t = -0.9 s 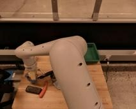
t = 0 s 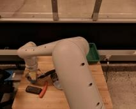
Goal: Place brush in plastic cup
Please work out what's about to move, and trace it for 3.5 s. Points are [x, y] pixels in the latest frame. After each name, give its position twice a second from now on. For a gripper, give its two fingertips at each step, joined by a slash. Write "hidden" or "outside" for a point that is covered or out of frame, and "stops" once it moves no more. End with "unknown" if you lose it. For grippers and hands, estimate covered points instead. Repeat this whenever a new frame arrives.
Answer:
robot's right gripper: [35, 78]/[36, 73] [35, 79]/[36, 73] [35, 82]/[37, 70] [35, 82]/[37, 70] [35, 82]/[37, 70] [35, 82]/[37, 70] [35, 82]/[37, 70] [34, 80]/[37, 68]

